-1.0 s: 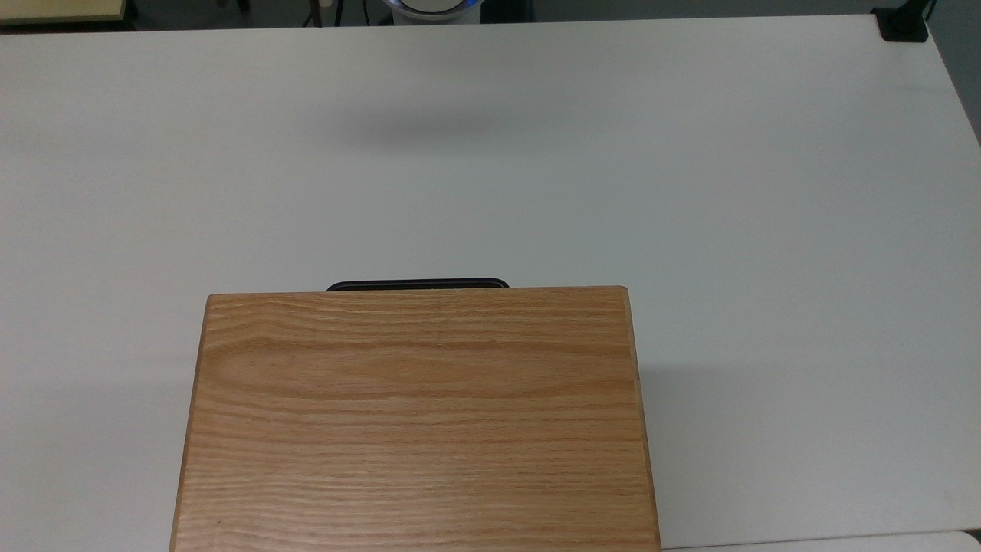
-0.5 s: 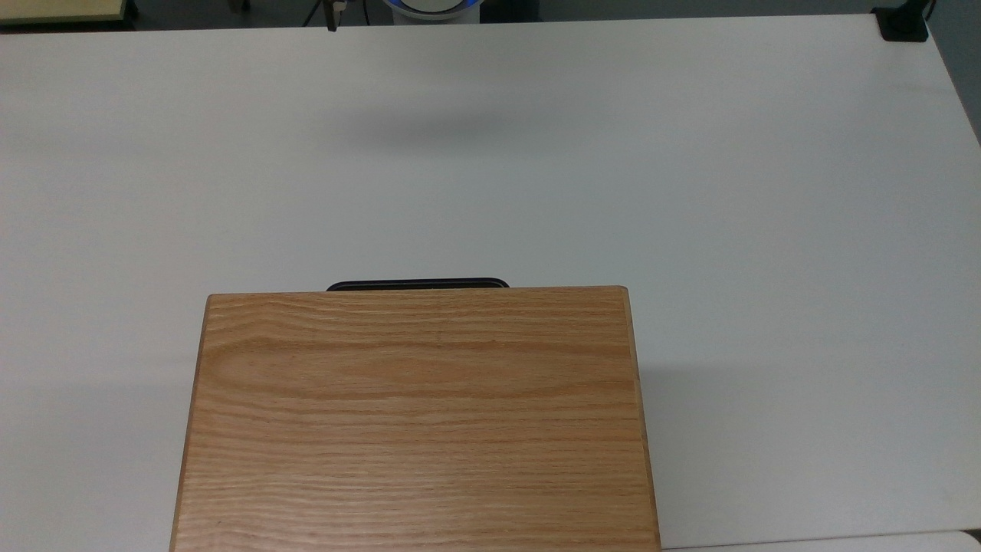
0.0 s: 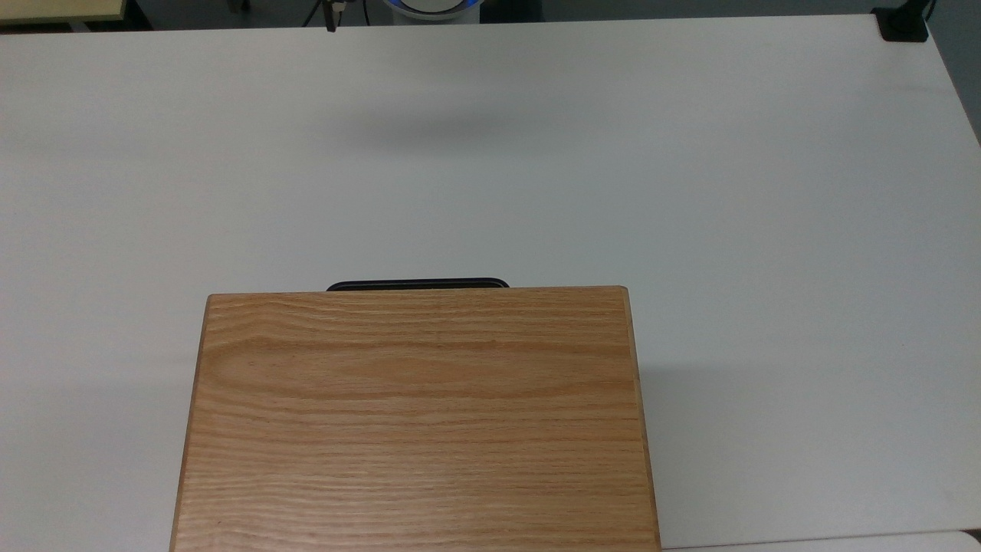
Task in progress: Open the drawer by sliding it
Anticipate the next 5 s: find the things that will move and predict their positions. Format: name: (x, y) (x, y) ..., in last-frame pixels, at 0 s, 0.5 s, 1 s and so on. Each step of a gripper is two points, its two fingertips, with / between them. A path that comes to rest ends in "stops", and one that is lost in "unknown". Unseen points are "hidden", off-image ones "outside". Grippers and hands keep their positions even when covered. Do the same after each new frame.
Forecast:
gripper: (243, 14)/(330, 30) (228, 13)/(314, 30) (232, 18)/(316, 35) (283, 43)/(368, 55) (280, 24)/(366, 37) (269, 34)/(354, 48) (263, 57)/(353, 65) (278, 92)/(368, 75) (281, 122)/(360, 87) (283, 145)/(348, 106) (352, 210)/(389, 172)

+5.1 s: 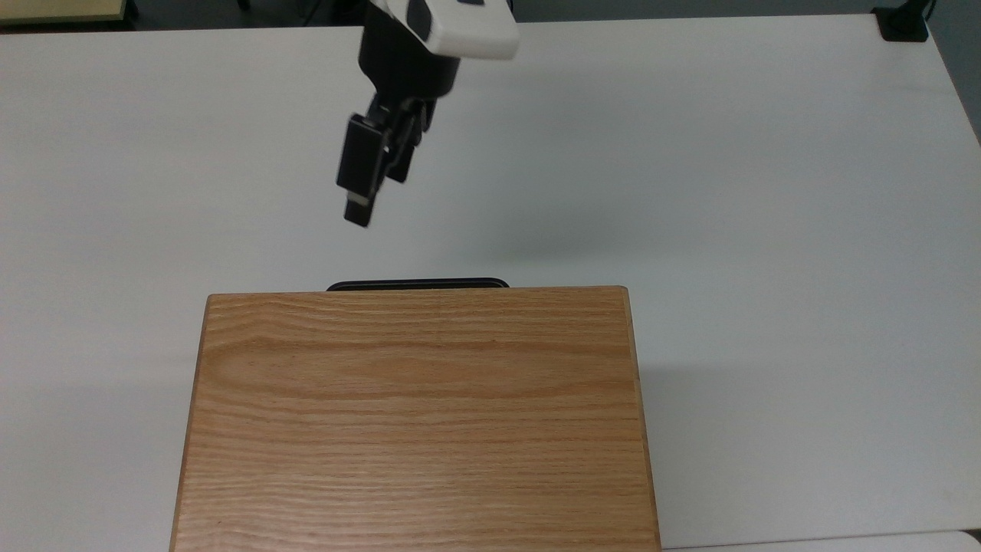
wooden drawer with black handle: (418, 411) (418, 411) (418, 411) (418, 410) (418, 409) (418, 408) (418, 394) (420, 352) (422, 290) (423, 240) (422, 222)
gripper: (359, 221)/(394, 182) (406, 265)/(428, 229) (410, 286)/(424, 253) (426, 286)/(432, 267) (437, 286)/(443, 267) (439, 301)/(443, 284) (441, 302)/(444, 291) (458, 261)/(461, 253) (462, 210)/(466, 203) (466, 157)/(470, 151) (473, 121)/(491, 101)

